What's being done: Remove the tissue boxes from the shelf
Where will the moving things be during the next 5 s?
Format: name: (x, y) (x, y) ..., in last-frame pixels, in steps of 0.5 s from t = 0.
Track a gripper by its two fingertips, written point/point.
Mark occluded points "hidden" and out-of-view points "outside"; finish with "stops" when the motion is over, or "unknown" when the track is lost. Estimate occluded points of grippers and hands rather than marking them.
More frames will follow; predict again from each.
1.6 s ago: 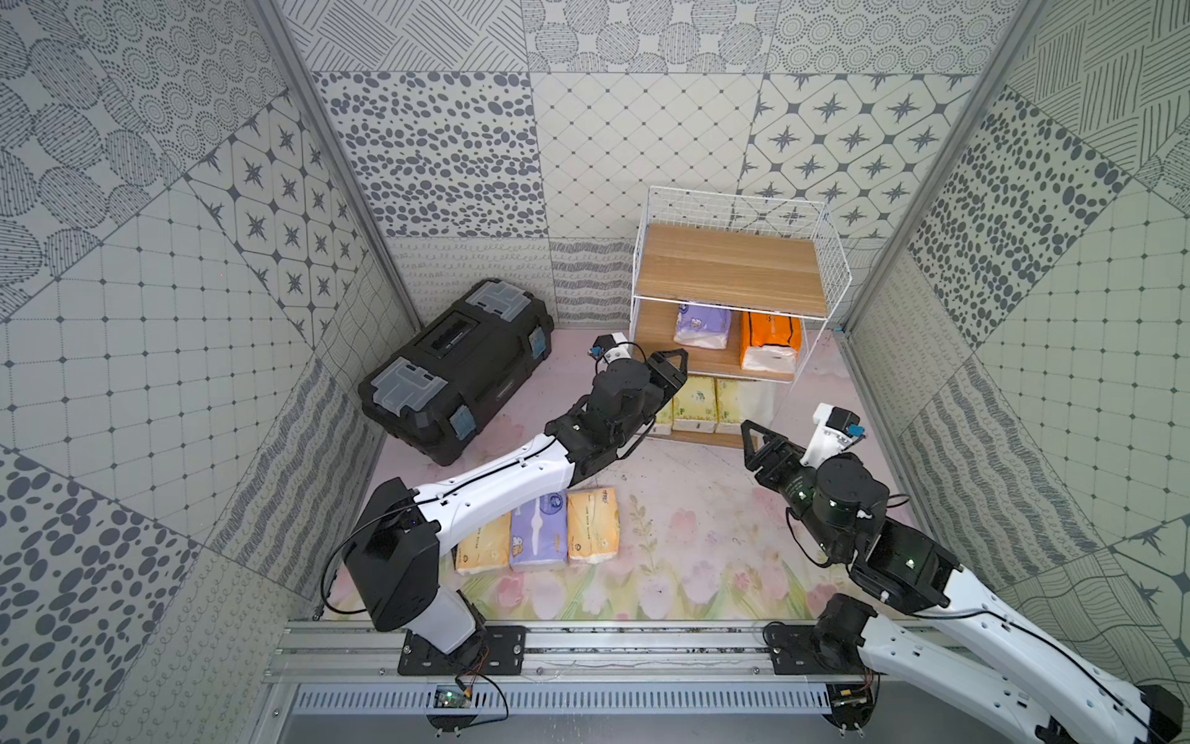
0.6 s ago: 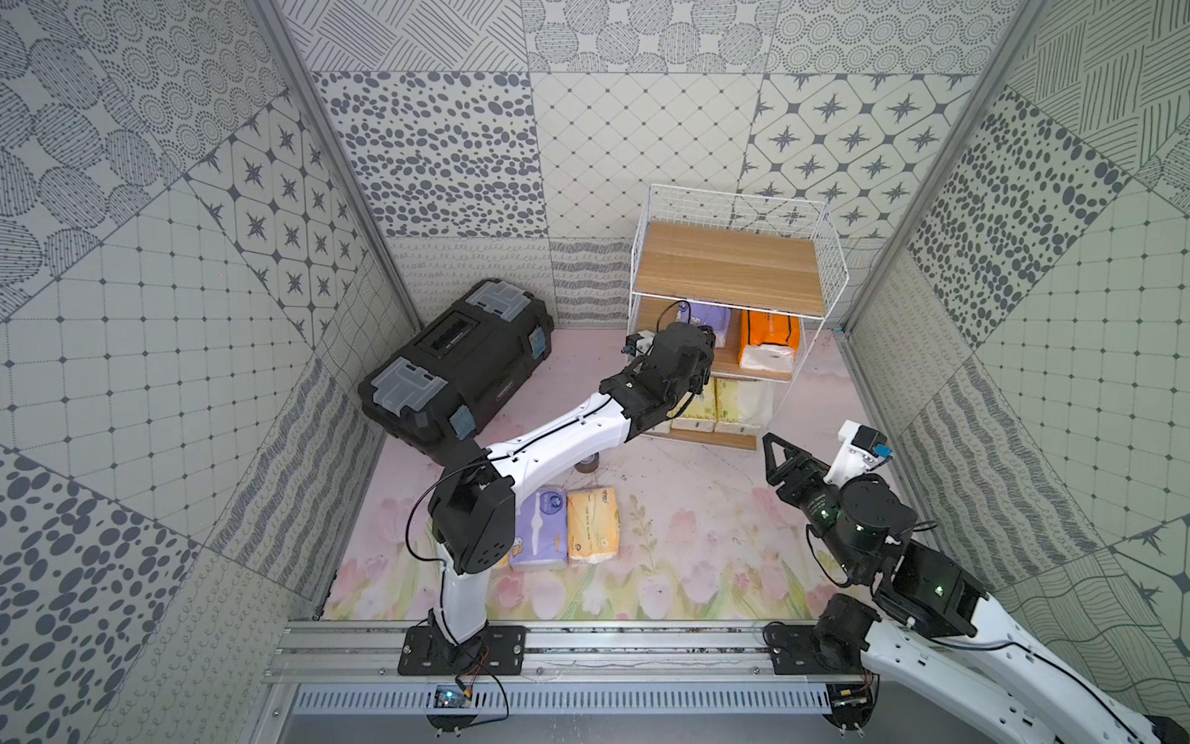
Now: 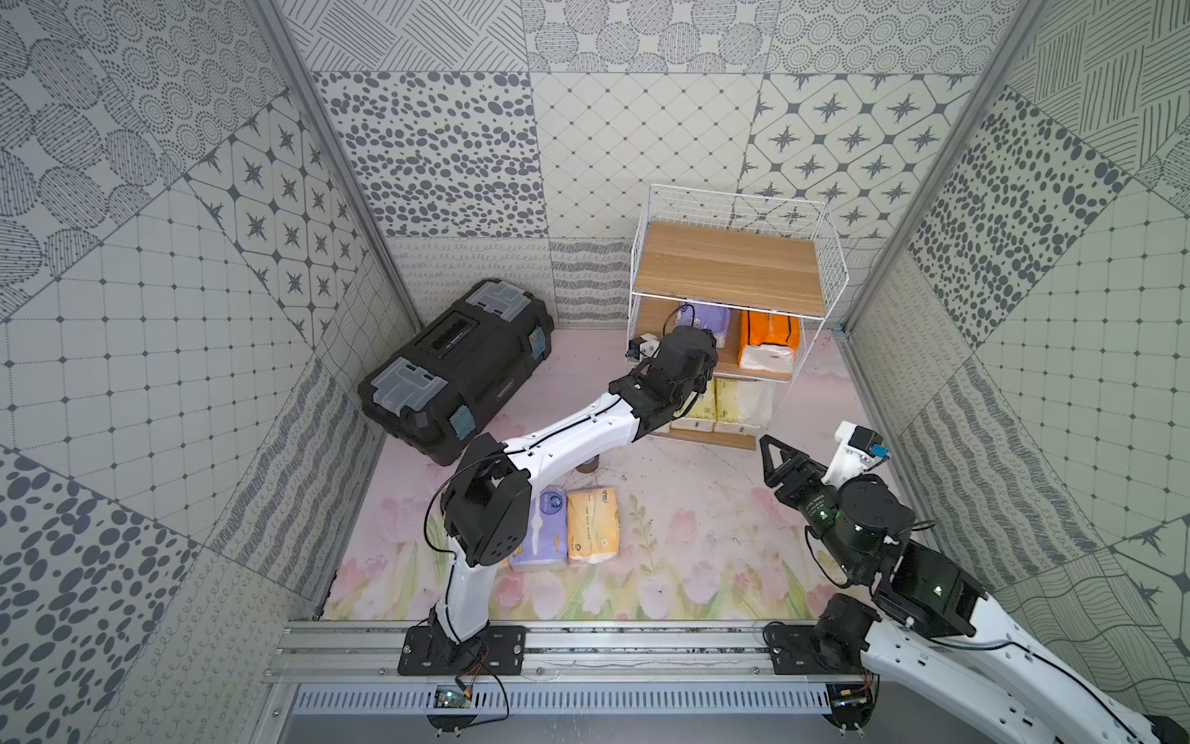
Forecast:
purple tissue pack: (703, 322) (703, 322) (702, 324) (699, 331) (694, 340) (690, 349) (690, 355) (697, 363) (686, 420) (665, 485) (660, 509)
robot's left gripper: (709, 342)/(711, 327) (710, 330)/(710, 329) (710, 334)/(710, 334) (700, 351)/(700, 351) (692, 367)/(692, 367) (690, 380)/(690, 380) (692, 390)/(692, 390) (670, 418)/(672, 383) (606, 436)/(627, 410) (563, 457)/(592, 434) (565, 469)/(595, 446)
robot's right gripper: (763, 437)/(783, 449) (762, 438)/(782, 449) (762, 440)/(781, 451) (741, 432)/(762, 447) (725, 392)/(740, 416) (705, 364)/(718, 392) (695, 364)/(703, 380) (701, 368)/(704, 374) (702, 422)/(707, 425) (676, 506)/(682, 508) (659, 508)/(687, 515)

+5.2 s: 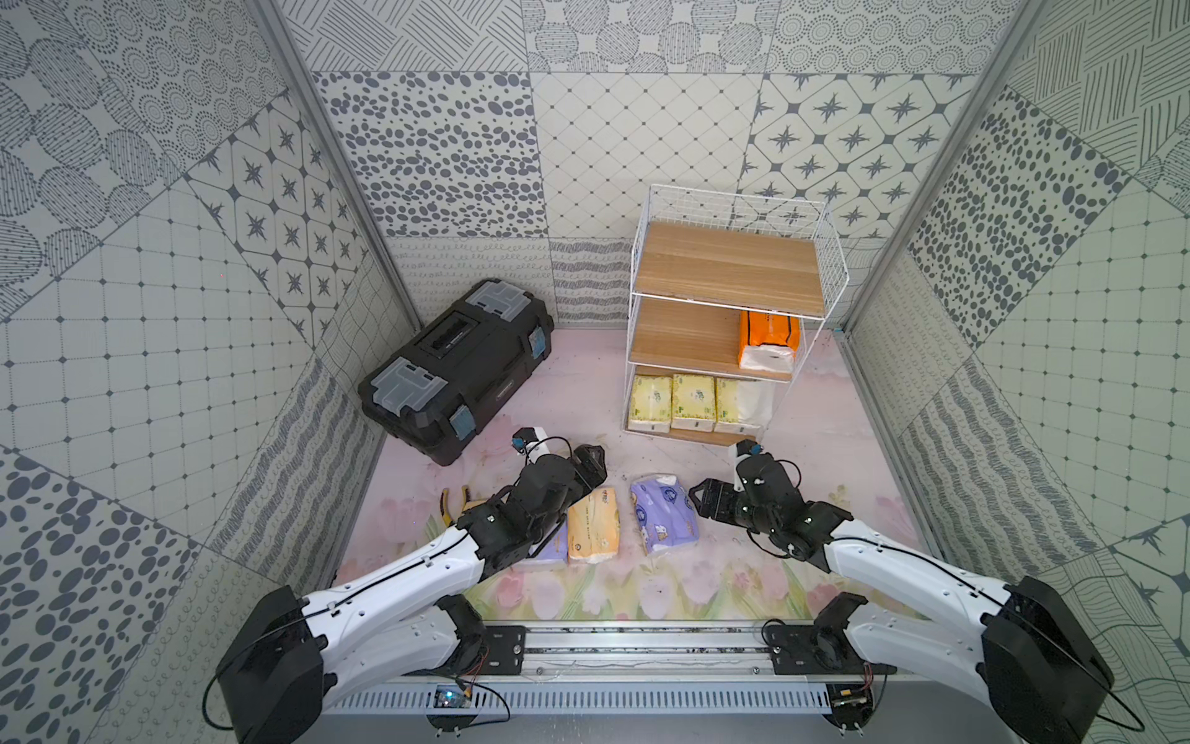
purple tissue pack: (664, 511) (650, 517) (641, 520) stops
bright orange tissue pack: (770, 339) (770, 339) (770, 339) (770, 339) (770, 339) (770, 339) (770, 339) (769, 339) (762, 343) (744, 347) (736, 352)
robot's left gripper: (573, 468)/(603, 446) (592, 460)/(621, 438) (596, 458)/(624, 435) (613, 449)/(636, 430) (683, 408)/(702, 401) (730, 350)/(751, 344) (741, 336)/(754, 331) (747, 334)/(748, 334) (735, 341)/(735, 341) (715, 354)/(715, 354) (711, 361)/(711, 361)
robot's right gripper: (688, 494)/(718, 502) (671, 509)/(685, 510) (655, 522)/(662, 522) (662, 495)/(686, 495) (755, 455)/(774, 461) (767, 450)/(788, 457) (770, 449)/(790, 457) (773, 449)/(795, 457) (749, 422)/(776, 433) (766, 389)/(782, 413) (752, 366)/(760, 396)

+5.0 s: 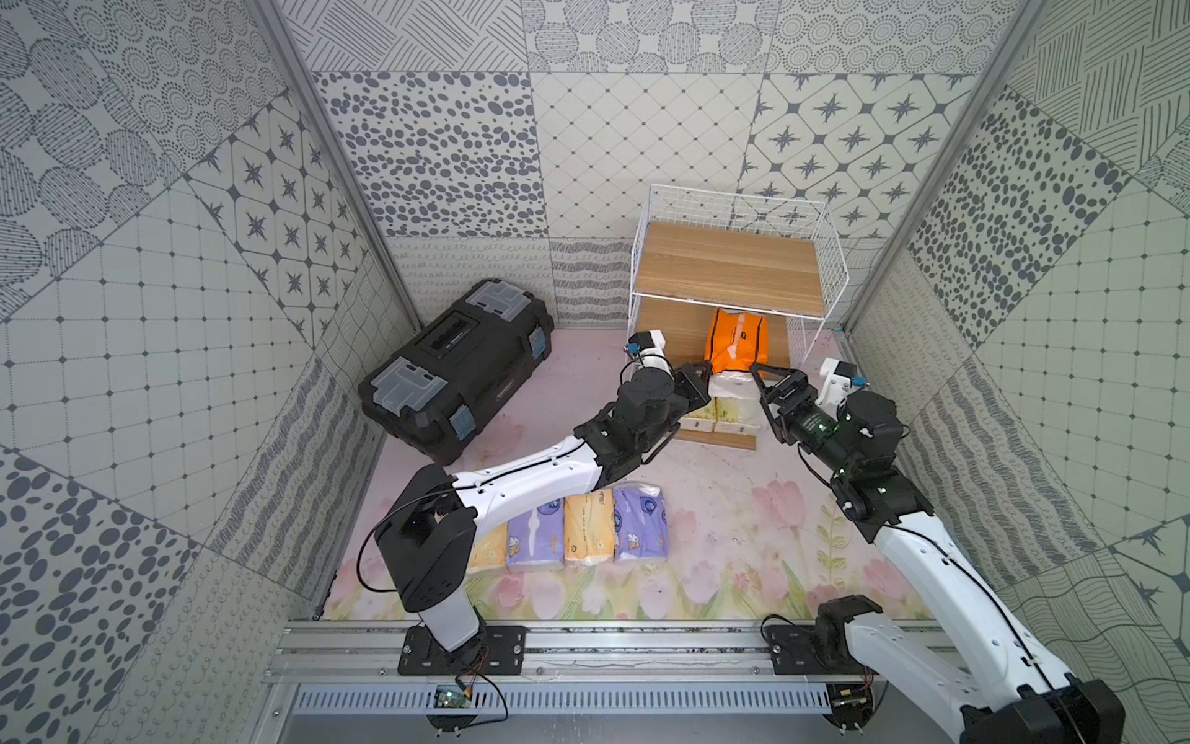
bright orange tissue pack: (736, 352) (736, 353) (733, 368) (722, 438) (712, 481) (705, 498) (699, 514) (685, 521) stops
robot's left gripper: (711, 361)/(711, 361) (708, 366)/(713, 363) (678, 382)/(700, 369) (629, 416)/(649, 404) (598, 447)/(618, 429) (590, 459)/(608, 437) (598, 458)/(616, 436) (610, 459)/(629, 438) (634, 453)/(652, 436) (645, 438)/(656, 423) (642, 424)/(647, 409)
robot's right gripper: (752, 366)/(760, 396) (746, 369)/(749, 385) (748, 387)/(750, 395) (745, 449)/(748, 454) (731, 513)/(736, 520) (727, 508)/(750, 534) (717, 496)/(737, 510) (686, 524)/(701, 529) (706, 485)/(730, 496) (754, 467)/(773, 483) (754, 468)/(774, 485)

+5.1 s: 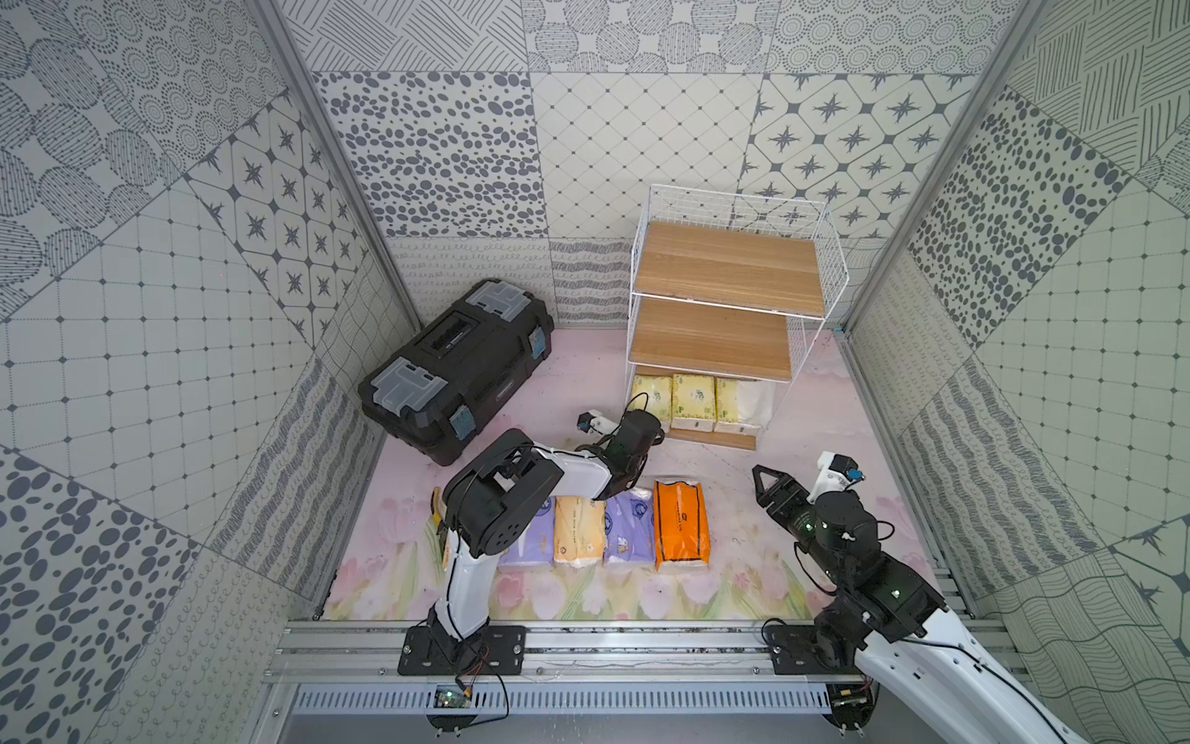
yellow tissue pack: (651, 404) (651, 404) (652, 404) (656, 408) (665, 419) (668, 428) (674, 429) (701, 446) (721, 488) (729, 520) (733, 530)
robot's left gripper: (642, 422)/(646, 408) (644, 417)/(645, 415) (644, 413)/(644, 412) (648, 419)/(648, 418) (657, 432)/(657, 431) (661, 442)/(661, 442) (657, 451)/(659, 434) (630, 456)/(637, 434) (610, 464)/(623, 445) (611, 465)/(626, 449) (620, 465)/(637, 450)
robot's right gripper: (755, 468)/(775, 485) (761, 469)/(781, 486) (754, 467)/(773, 486) (721, 452)/(738, 475) (691, 431)/(708, 458) (674, 425)/(684, 445) (678, 422)/(681, 430) (704, 442)/(709, 447) (738, 502)/(746, 506) (737, 520)/(747, 524) (728, 517)/(759, 533)

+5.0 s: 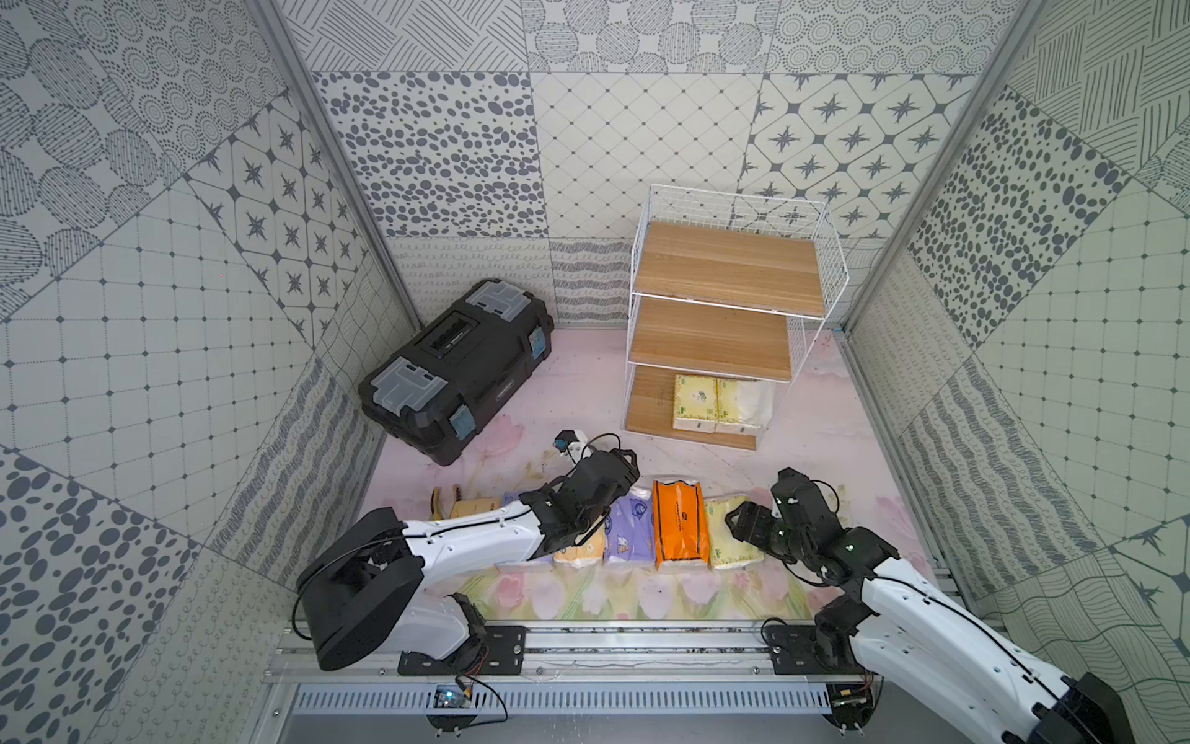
yellow tissue pack: (695, 402) (695, 402) (695, 402) (695, 402) (695, 402) (695, 402) (691, 406) (682, 416) stops
robot's left gripper: (620, 465)/(637, 450) (637, 461)/(654, 448) (658, 454)/(676, 443) (674, 426)/(691, 418) (671, 412)/(685, 404) (679, 407)/(679, 406) (674, 407)/(674, 406) (663, 422)/(663, 421) (661, 430)/(661, 429) (664, 432)/(664, 431) (661, 442)/(664, 427)
robot's right gripper: (728, 517)/(758, 533) (746, 514)/(777, 531) (728, 513)/(756, 531) (756, 479)/(784, 499) (760, 476)/(787, 496) (760, 473)/(787, 493) (749, 467)/(774, 488) (727, 447)/(743, 473) (705, 436)/(719, 466) (687, 429)/(695, 452) (689, 428)/(692, 441)

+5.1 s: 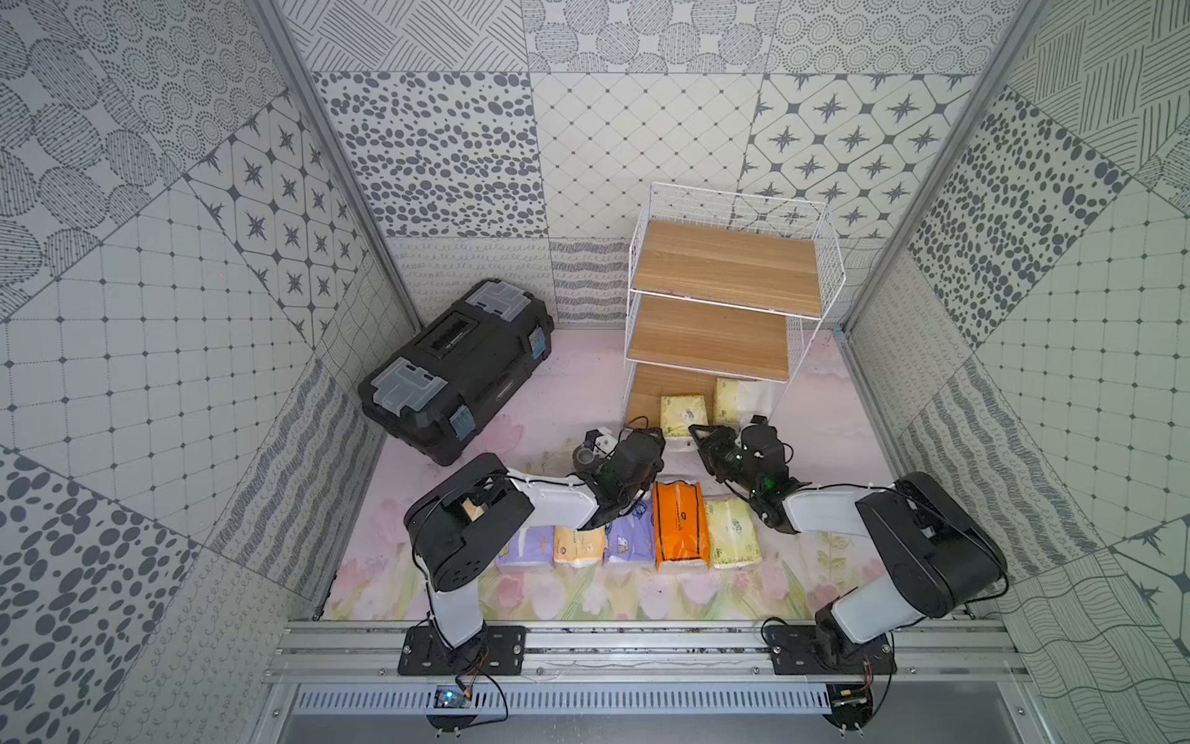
yellow tissue pack: (684, 422) (694, 429) (705, 446) (715, 453) (741, 468) (775, 495) (786, 515) (791, 530) (785, 530) stops
robot's left gripper: (658, 445)/(663, 426) (642, 452)/(657, 425) (664, 453)/(685, 434) (693, 444)/(699, 437) (712, 448)/(719, 443) (753, 479)/(765, 475) (786, 508)/(800, 505) (770, 510)/(795, 505) (735, 481)/(763, 474) (704, 445)/(719, 439) (709, 418)/(721, 412)
robot's right gripper: (690, 428)/(694, 440) (705, 437)/(710, 448) (716, 459)/(721, 467) (724, 463)/(729, 472) (762, 453)/(786, 476) (806, 450)/(841, 474) (813, 452)/(848, 476) (809, 457)/(842, 481) (794, 461)/(824, 485) (764, 472)/(791, 498) (769, 466)/(793, 490)

